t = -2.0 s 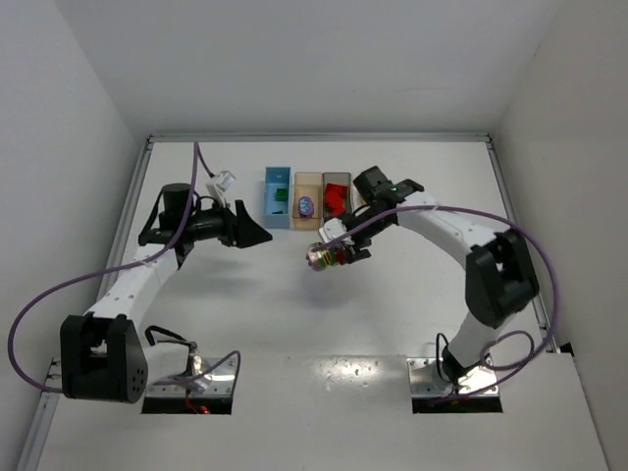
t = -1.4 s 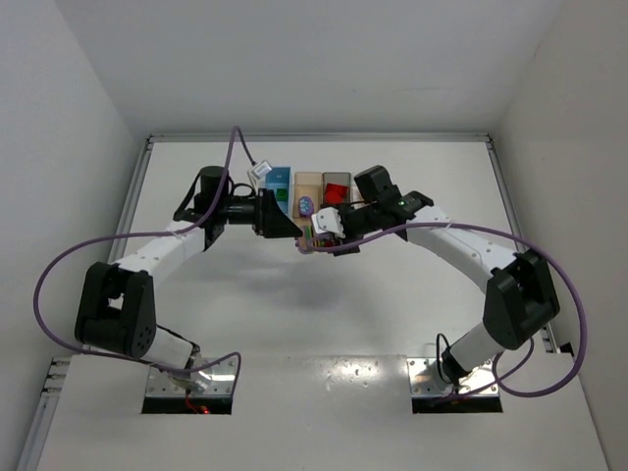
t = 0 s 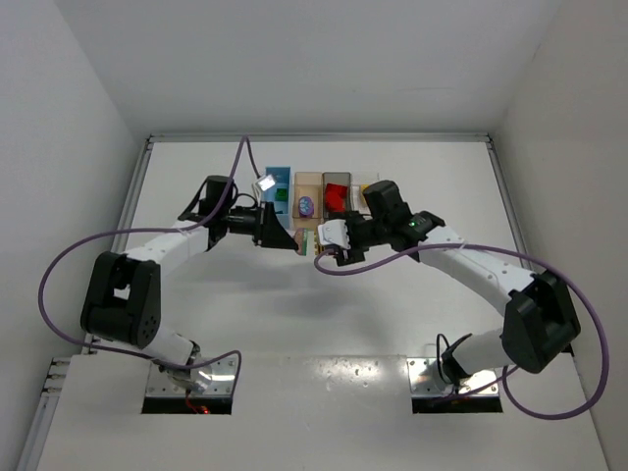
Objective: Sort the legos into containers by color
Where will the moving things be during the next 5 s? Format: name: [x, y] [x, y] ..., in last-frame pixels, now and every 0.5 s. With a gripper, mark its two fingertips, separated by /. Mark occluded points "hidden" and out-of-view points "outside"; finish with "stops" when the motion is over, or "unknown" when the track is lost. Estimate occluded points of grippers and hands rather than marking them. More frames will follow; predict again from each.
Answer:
purple rounded lego: [299, 241] [293, 244] [293, 242] [293, 235] [295, 232] [298, 228] [300, 226] [278, 202] [278, 187] [297, 185] [309, 197]
green flat lego: [305, 241] [299, 244] [298, 243] [298, 236] [300, 233] [303, 229] [305, 227] [315, 222] [329, 209] [343, 193] [343, 191]
yellow lego with black stripes: [318, 242] [337, 270] [337, 286] stops
green flat lego: hidden [343, 271] [343, 287] stops
red lego brick: hidden [349, 271] [350, 289] [349, 294] stops
robot's left gripper: [296, 244]/[298, 245] [289, 246]/[292, 248] [288, 244]/[291, 247] [288, 241]/[291, 243] [291, 234]/[294, 237] [294, 229]/[297, 233] [297, 226]/[300, 230] [283, 210]/[286, 214] [262, 191]/[268, 193] [293, 189]/[300, 190] [298, 189]/[310, 190]
robot's right gripper: [333, 254]/[329, 229] [352, 281]/[346, 256] [353, 295]/[346, 273] [318, 246]/[319, 222] [312, 218]/[312, 215] [308, 221]/[306, 217] [304, 223]/[302, 221] [311, 219]/[310, 217] [322, 214]/[322, 212] [344, 192]/[346, 189] [350, 192]/[352, 189]

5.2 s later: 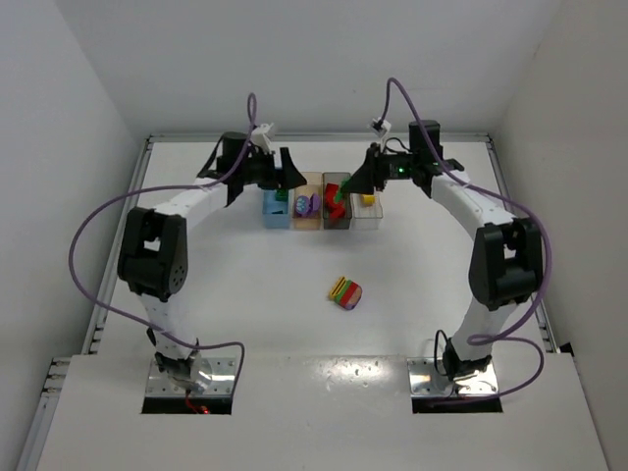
green flat lego: [341, 189] [291, 190] [279, 202] stops
yellow lego with black stripes: [337, 287] [337, 287] [337, 287] [338, 287] [342, 285] [344, 284] hidden hidden hidden [371, 325] [371, 325]
green flat lego: [342, 291] [342, 291] [342, 291] [344, 291] [347, 289] [348, 288] [349, 291] hidden hidden [373, 332] [373, 332]
red lego brick: [348, 294] [348, 294] [348, 294] [349, 294] [351, 293] [352, 292] [351, 297] [357, 295] hidden [374, 338] [375, 338]
purple rounded lego: [354, 298] [354, 298] [354, 298] [355, 298] [356, 299] [355, 299] [354, 303] [359, 301] [358, 306] [374, 341] [377, 346]
robot's left gripper: [285, 179]/[305, 180] [179, 150]/[206, 144] [193, 176]/[218, 176] [307, 244]/[313, 271] [340, 270]/[332, 300] [347, 267]/[333, 295] [355, 279]/[337, 306] [366, 272]/[346, 298] [367, 282]/[342, 304] [352, 298]/[352, 298] [340, 255]/[332, 284]
robot's right gripper: [341, 189]/[343, 185] [277, 188]/[281, 183] [272, 200]/[285, 186] [338, 174]/[362, 154] [429, 215]/[461, 205] [441, 219]/[474, 212] [439, 219]/[471, 213] [437, 219]/[469, 213] [436, 221]/[468, 215] [435, 220]/[466, 215] [411, 250]/[428, 234]

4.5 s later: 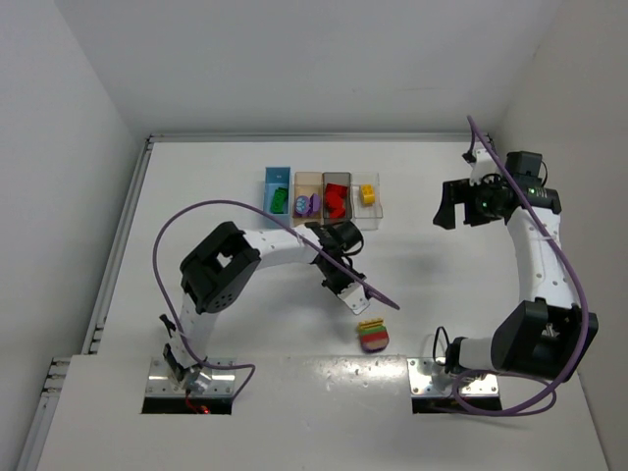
yellow lego with black stripes: [371, 325] [371, 325] [371, 325] hidden hidden hidden hidden hidden hidden hidden [316, 215]
green flat lego: [373, 332] [373, 332] [373, 332] [376, 335] [379, 337] hidden hidden hidden hidden hidden [313, 221]
red lego brick: [374, 338] [375, 339] [375, 339] [378, 340] [379, 335] [370, 314] [320, 238] [310, 232] stops
purple rounded lego: [376, 345] [377, 346] [377, 346] hidden hidden hidden hidden hidden hidden hidden [307, 235]
robot's left gripper: [352, 298]/[352, 298] [339, 255]/[332, 284] [267, 177]/[290, 187] [231, 177]/[257, 183] [231, 179]/[258, 186] [238, 192]/[263, 195] [260, 221]/[276, 220] [281, 228]/[296, 227] [292, 231]/[304, 230] [300, 228]/[305, 228] [304, 228]/[308, 228]
robot's right gripper: [435, 220]/[466, 215] [411, 250]/[428, 234] [402, 335]/[385, 305] [379, 355]/[363, 326] [381, 353]/[371, 322] [366, 327]/[365, 302] [310, 247]/[318, 222] [301, 239]/[309, 214] [296, 238]/[304, 213] [298, 236]/[307, 207] [337, 251]/[350, 215]

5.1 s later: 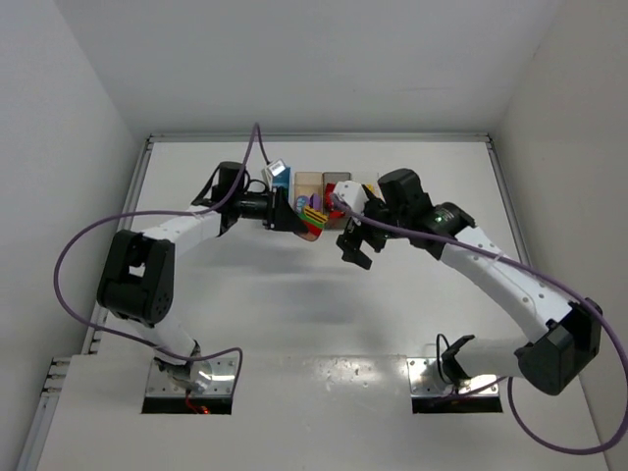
yellow lego with black stripes: [316, 215] [322, 222] [326, 229] [329, 223] [333, 220] [342, 215] [352, 210] [362, 212] [357, 219] [350, 220] [348, 217]
green flat lego: [313, 221] [318, 228] [321, 235] [323, 230] [328, 227] [338, 223] [348, 218] [357, 219] [353, 226] [346, 228] [344, 224]
red lego brick: [310, 228] [315, 234] [317, 241] [319, 237] [319, 241] [316, 254] [313, 268] [305, 280] stops
purple rounded lego: [307, 235] [311, 241] [313, 247] [315, 242] [314, 247] [311, 260] [307, 274] [300, 283] stops
robot's left gripper: [306, 229]/[309, 229] [314, 228]/[316, 234] [313, 238]/[314, 245] [317, 231]/[317, 238] [317, 231]/[317, 238] [315, 235]/[315, 242] [308, 264]/[312, 270] [294, 268]/[305, 281] [324, 212]/[330, 223] [333, 202]/[335, 210] [334, 211]/[335, 218]
robot's right gripper: [343, 256]/[357, 221] [356, 225]/[367, 215] [337, 210]/[334, 206] [334, 218]/[329, 215] [322, 231]/[321, 227] [333, 225]/[333, 221] [347, 219]/[348, 215] [357, 220]/[358, 216] [354, 226]/[354, 222] [345, 231]/[344, 227] [343, 225]/[341, 221]

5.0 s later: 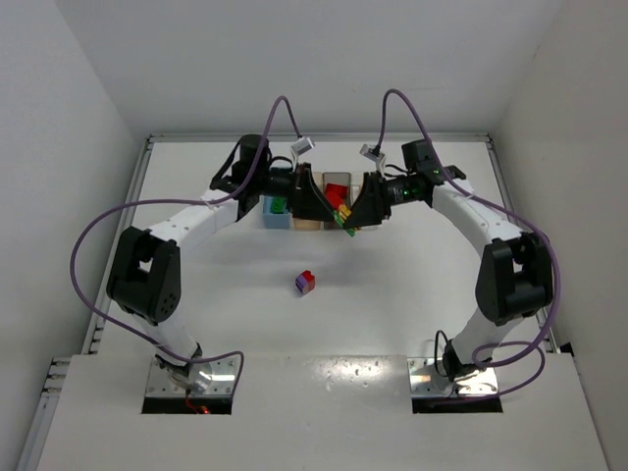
yellow lego with black stripes: [348, 217] [345, 217] [345, 217] [346, 218] [359, 209] [371, 201] [375, 198] [376, 196] [370, 203] [366, 216] [366, 216]
green flat lego: [344, 224] [341, 224] [341, 224] [341, 224] [332, 222] [308, 213] [282, 199] [281, 200] [281, 200] hidden [281, 200]
robot's left gripper: [334, 210]/[335, 218] [335, 214]/[335, 219] [335, 215]/[335, 219] [335, 216]/[335, 220] [331, 230]/[331, 234] [284, 189]/[293, 192] [264, 200]/[280, 203] [262, 166]/[289, 168] [249, 189]/[273, 188] [309, 234]/[319, 252] [278, 267]/[294, 286]
robot's right gripper: [343, 225]/[342, 222] [338, 225]/[337, 221] [338, 224]/[336, 219] [338, 219]/[338, 216] [356, 205]/[356, 202] [362, 204]/[365, 201] [368, 199]/[372, 195] [369, 193]/[375, 190] [360, 200]/[375, 193] [365, 194]/[383, 184] [380, 205]/[399, 196]

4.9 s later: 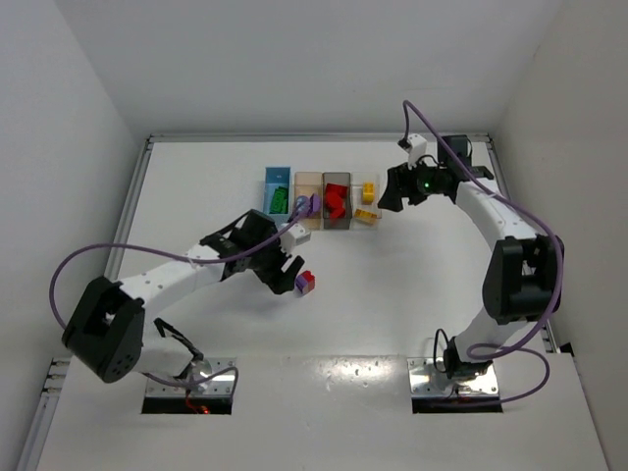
red lego brick: [308, 281] [308, 281] [308, 281] [310, 278] [318, 253] [325, 241] [327, 239] [330, 229] [334, 213] [336, 199] [336, 201]
purple rounded lego: [302, 285] [302, 285] [302, 285] [304, 282] [313, 259] [320, 248] [322, 246] [323, 246] [322, 244] [315, 227] [305, 193]
robot's left gripper: [278, 268]/[294, 287] [285, 273]/[303, 290] [288, 279]/[306, 295] [297, 277]/[306, 287] [306, 266]/[312, 273] [318, 242]/[320, 249] [319, 243]/[321, 250] [320, 239]/[322, 245] [317, 250]/[319, 256] [309, 227]/[313, 233] [297, 191]/[305, 195]
robot's right gripper: [379, 204]/[398, 194] [383, 204]/[402, 195] [386, 205]/[405, 196] [389, 206]/[408, 197] [375, 215]/[387, 205] [344, 228]/[342, 218] [332, 236]/[328, 225] [327, 238]/[326, 234] [339, 208]/[339, 205] [336, 197]/[341, 193] [331, 198]/[350, 187]

